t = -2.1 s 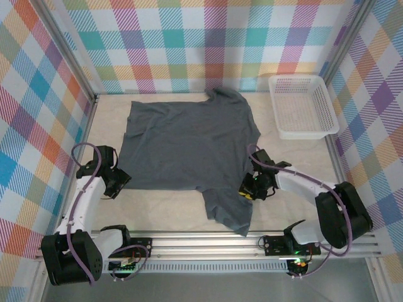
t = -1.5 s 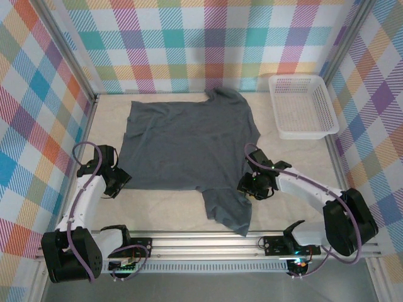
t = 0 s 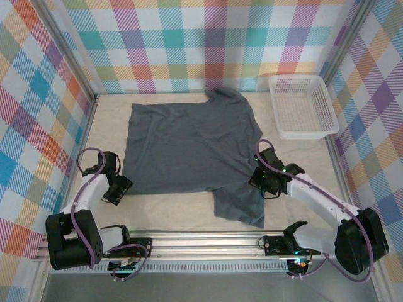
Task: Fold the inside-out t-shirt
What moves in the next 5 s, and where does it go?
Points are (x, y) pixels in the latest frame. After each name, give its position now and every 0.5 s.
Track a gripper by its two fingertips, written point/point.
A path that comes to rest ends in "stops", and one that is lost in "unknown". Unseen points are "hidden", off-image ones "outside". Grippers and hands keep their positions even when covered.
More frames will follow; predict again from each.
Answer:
dark grey t-shirt: (199, 154) (202, 157) (204, 159) (206, 155) (207, 144) (207, 144) (207, 144) (207, 142) (207, 142) (208, 148) (209, 154)
robot's left gripper: (119, 199)/(127, 189) (124, 197)/(128, 192) (121, 198)/(121, 198) (120, 177)/(121, 176) (124, 162)/(124, 162) (126, 161)/(133, 154) (144, 153)/(153, 148) (145, 154)/(155, 149) (144, 154)/(153, 149) (151, 151)/(151, 150) (137, 179)/(138, 178)
robot's right gripper: (257, 183)/(257, 183) (261, 186)/(261, 186) (267, 198)/(267, 198) (270, 178)/(271, 178) (271, 161)/(271, 161) (262, 151)/(270, 156) (270, 185)/(278, 191) (255, 175)/(255, 175) (251, 118)/(253, 120) (263, 160)/(263, 160) (267, 174)/(267, 175)

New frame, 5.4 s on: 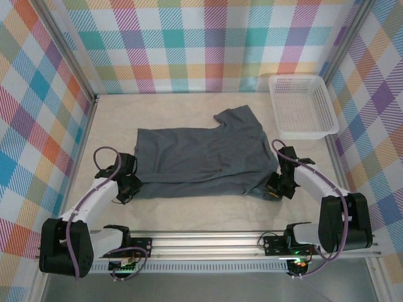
dark grey t-shirt: (209, 159) (209, 159) (208, 166) (208, 174) (207, 179) (207, 180) (206, 180) (205, 179) (203, 179) (202, 181) (203, 189)
robot's left gripper: (133, 192)/(133, 192) (153, 152)/(153, 151) (145, 168)/(145, 168) (134, 178)/(138, 174) (134, 162)/(142, 156) (126, 152)/(135, 145) (129, 157)/(137, 151) (130, 151)/(130, 151) (125, 150)/(125, 150) (118, 157)/(118, 157) (113, 163)/(114, 163)
robot's right gripper: (273, 193)/(273, 193) (256, 154)/(256, 155) (255, 166)/(255, 166) (255, 160)/(260, 162) (257, 143)/(265, 145) (260, 141)/(260, 141) (256, 140)/(256, 140) (255, 141)/(255, 141) (260, 139)/(260, 139) (265, 147)/(265, 147) (268, 157)/(268, 157)

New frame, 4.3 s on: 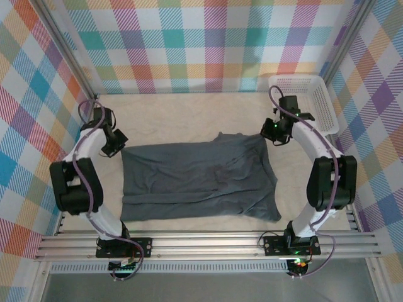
dark grey t-shirt: (202, 178) (202, 186) (203, 192) (203, 192) (203, 192) (203, 192) (203, 193) stops
robot's left gripper: (120, 148)/(120, 148) (117, 162)/(117, 162) (117, 183)/(117, 183) (111, 187)/(117, 181) (131, 161)/(140, 155) (131, 162)/(141, 156) (132, 162)/(143, 156) (133, 160)/(143, 154) (133, 162)/(144, 156) (136, 164)/(146, 158) (153, 179)/(153, 179)
robot's right gripper: (263, 135)/(263, 135) (267, 145)/(267, 145) (268, 181)/(268, 181) (269, 175)/(276, 179) (258, 156)/(269, 162) (257, 157)/(257, 157) (261, 191)/(271, 197) (239, 166)/(249, 170) (234, 169)/(234, 169) (223, 190)/(232, 192) (257, 182)/(257, 182)

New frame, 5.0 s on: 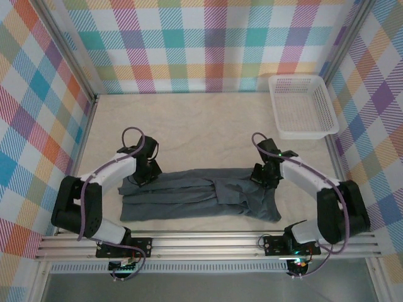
dark grey t-shirt: (200, 194) (198, 176) (186, 168) (179, 168) (178, 168) (178, 168) (178, 168) (178, 168) (179, 167) (179, 161) (172, 141)
robot's left gripper: (153, 179)/(153, 179) (161, 152)/(161, 152) (180, 115)/(180, 115) (161, 117)/(163, 116) (149, 172)/(156, 168) (152, 205)/(163, 195) (159, 206)/(169, 199) (164, 204)/(168, 202) (169, 208)/(169, 208) (173, 186)/(173, 186) (144, 135)/(145, 135)
robot's right gripper: (257, 182)/(258, 182) (246, 178)/(246, 178) (201, 204)/(201, 204) (211, 185)/(219, 185) (208, 200)/(214, 201) (206, 198)/(206, 198) (206, 201)/(206, 201) (206, 201)/(207, 201) (212, 202)/(212, 202) (207, 174)/(207, 174) (192, 119)/(192, 119)

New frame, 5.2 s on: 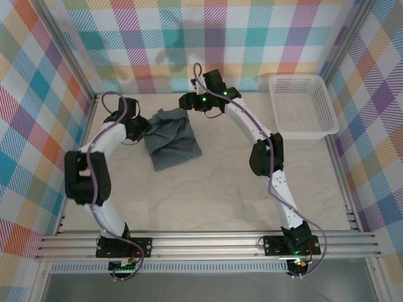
dark grey t-shirt: (171, 140) (171, 140) (171, 140) (185, 160) (194, 175) (201, 186) (200, 184) (200, 181) stops
robot's left gripper: (143, 133)/(148, 128) (142, 153)/(149, 145) (159, 165)/(163, 160) (166, 176)/(166, 175) (164, 210)/(172, 204) (169, 193)/(176, 188) (178, 175)/(178, 175) (162, 154)/(167, 145) (161, 164)/(170, 158) (171, 165)/(178, 158) (182, 157)/(183, 156)
robot's right gripper: (179, 106)/(189, 107) (203, 140)/(214, 142) (194, 150)/(198, 152) (210, 161)/(210, 161) (220, 202)/(228, 204) (220, 172)/(231, 174) (212, 163)/(212, 164) (216, 138)/(222, 143) (220, 152)/(229, 156) (209, 151)/(216, 154) (208, 153)/(214, 155)

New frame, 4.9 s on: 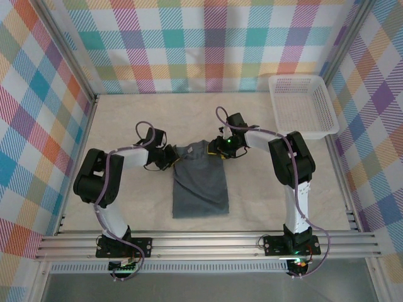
dark grey t-shirt: (200, 181) (200, 179) (200, 179) (194, 144) (189, 109) (189, 126) (191, 155) (192, 167) (193, 168) (179, 165) (164, 163)
robot's left gripper: (177, 160)/(179, 159) (184, 153)/(187, 151) (182, 151)/(183, 151) (182, 152)/(183, 152) (166, 104)/(166, 104) (170, 178)/(170, 178) (163, 163)/(163, 163) (154, 166)/(166, 162) (156, 167)/(172, 160) (149, 162)/(169, 156) (132, 169)/(150, 156)
robot's right gripper: (208, 153)/(214, 155) (208, 153)/(214, 156) (217, 148)/(229, 152) (213, 153)/(214, 154) (210, 104)/(211, 104) (218, 169)/(218, 169) (209, 146)/(210, 146) (210, 151)/(218, 153) (208, 170)/(214, 170) (211, 166)/(217, 169) (156, 154)/(160, 155)

